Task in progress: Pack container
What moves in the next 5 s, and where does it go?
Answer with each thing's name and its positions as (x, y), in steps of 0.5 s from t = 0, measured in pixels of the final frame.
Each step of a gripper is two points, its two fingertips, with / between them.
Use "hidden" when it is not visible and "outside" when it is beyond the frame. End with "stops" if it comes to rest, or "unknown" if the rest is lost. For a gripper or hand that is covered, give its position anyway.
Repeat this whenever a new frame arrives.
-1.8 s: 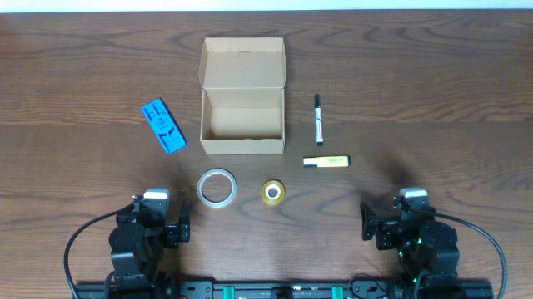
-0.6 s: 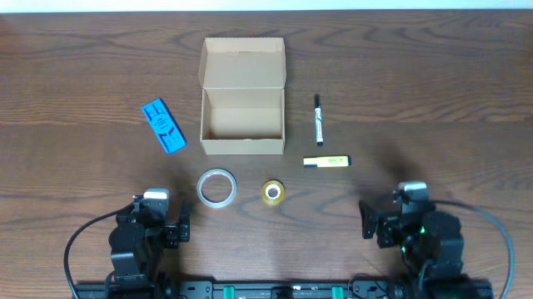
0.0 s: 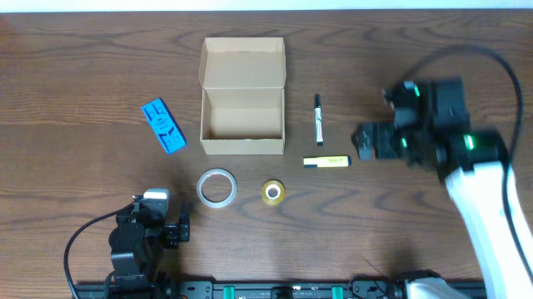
black and white marker: (318, 120) (318, 120) (318, 120) (318, 120) (318, 120) hidden hidden hidden (245, 117) (242, 121) (240, 124)
robot's right gripper: (351, 132)/(394, 130) (320, 104)/(360, 104) (304, 118)/(341, 117) (302, 115)/(337, 114) (314, 127)/(331, 127) (324, 129)/(325, 129) (295, 85)/(296, 84) (250, 111)/(250, 110) (246, 122)/(250, 115) (240, 121)/(255, 98) (283, 119)/(312, 84)

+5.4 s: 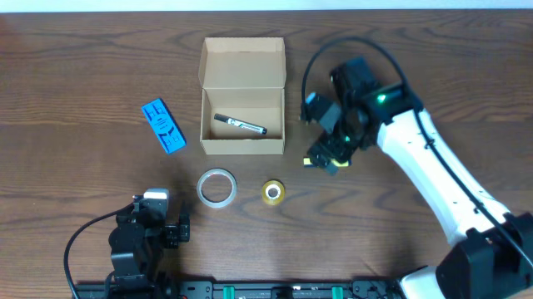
black and white marker: (240, 124) (240, 124) (240, 124) (240, 124) (240, 124) (240, 124) (240, 124) (240, 124) (236, 132) stops
yellow highlighter: (326, 161) (326, 161) (326, 161) (329, 164) (323, 149) (306, 126) (276, 122) (248, 119) stops
robot's right gripper: (313, 166)/(338, 136) (314, 183)/(337, 155) (319, 177)/(343, 150) (329, 175)/(338, 167) (327, 178)/(332, 174) (304, 115)/(310, 110) (260, 109)/(264, 103) (253, 126)/(256, 118) (240, 118)/(252, 92) (261, 135)/(284, 106) (286, 192)/(315, 178)

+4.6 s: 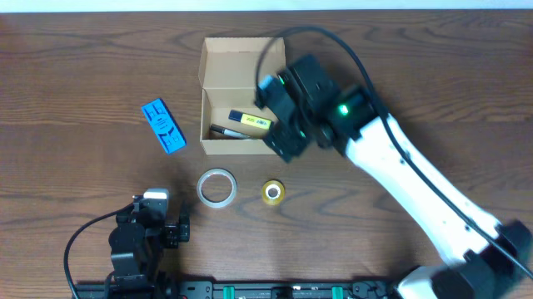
small yellow tape roll: (272, 192) (272, 192) (272, 192) (274, 192) (283, 196) (274, 157) (252, 126) (247, 124) stops
robot's right gripper: (270, 147)/(293, 121) (283, 192)/(312, 182) (277, 193)/(306, 192) (277, 194)/(301, 194) (291, 196)/(291, 196) (280, 139)/(280, 139) (254, 112)/(254, 112) (243, 112)/(256, 104) (247, 120)/(282, 95) (304, 173)/(345, 150) (343, 218)/(384, 198)

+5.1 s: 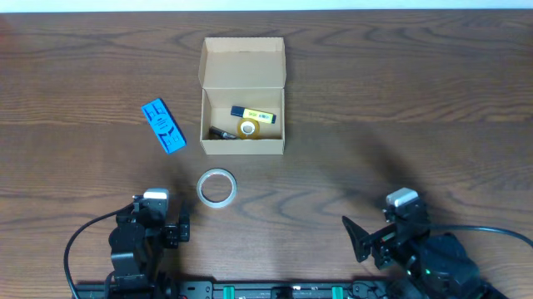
blue rectangular eraser: (163, 125) (163, 125) (163, 125) (163, 125) (163, 126) (162, 128) (157, 125) (160, 107) (205, 82) (237, 98) (243, 110)
robot's left gripper: (141, 200)/(182, 203) (143, 200)/(185, 201) (135, 138)/(177, 131) (129, 133)/(164, 114) (140, 133)/(170, 112) (148, 144)/(175, 124) (154, 139)/(169, 129) (143, 106)/(162, 100) (201, 82)/(219, 91) (229, 92)/(242, 105) (236, 107)/(247, 119)
robot's right gripper: (345, 219)/(386, 198) (347, 225)/(388, 205) stops

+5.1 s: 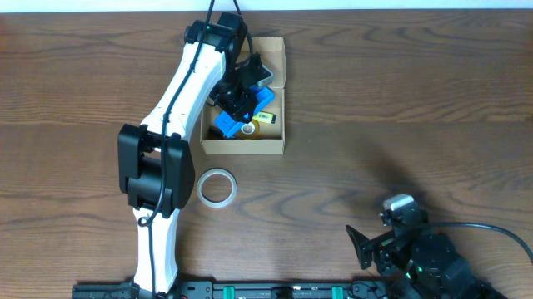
clear tape ring: (217, 188) (217, 188) (217, 188) (217, 188) (217, 188) (217, 188) (217, 188) (216, 188) (216, 188) (212, 192) (213, 155)
robot's left gripper: (236, 109)/(248, 120) (232, 104)/(252, 125) (221, 99)/(249, 118) (165, 117)/(207, 129) (163, 188)/(204, 177) (180, 209)/(212, 184) (186, 212)/(214, 186) (188, 217)/(216, 190) (204, 202)/(207, 200) (197, 218)/(198, 217) (197, 166)/(198, 165)

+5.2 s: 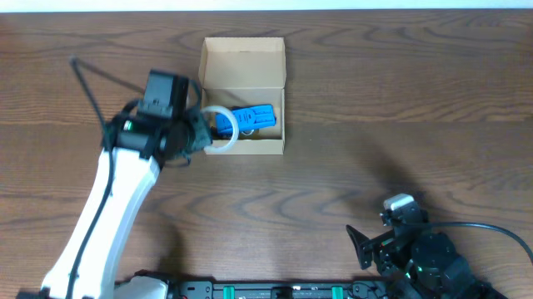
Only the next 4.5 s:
clear tape ring: (215, 129) (224, 115) (240, 117) (248, 121) (248, 127) stops
robot's left gripper: (198, 135)/(198, 134) (209, 112)/(210, 112) (223, 110)/(223, 111) (233, 111)/(234, 112) (222, 99)/(248, 112) (218, 97)/(252, 113) (217, 93)/(252, 107) (215, 96)/(251, 108) (199, 74)/(240, 82) (159, 57)/(160, 57)
robot's right gripper: (349, 228)/(390, 208) (349, 228)/(390, 208) (349, 228)/(390, 208) (349, 228)/(390, 208) (350, 230)/(391, 211) (352, 233)/(393, 214) (348, 225)/(389, 206) (348, 191)/(393, 173) (333, 117)/(382, 108) (332, 68)/(332, 68)

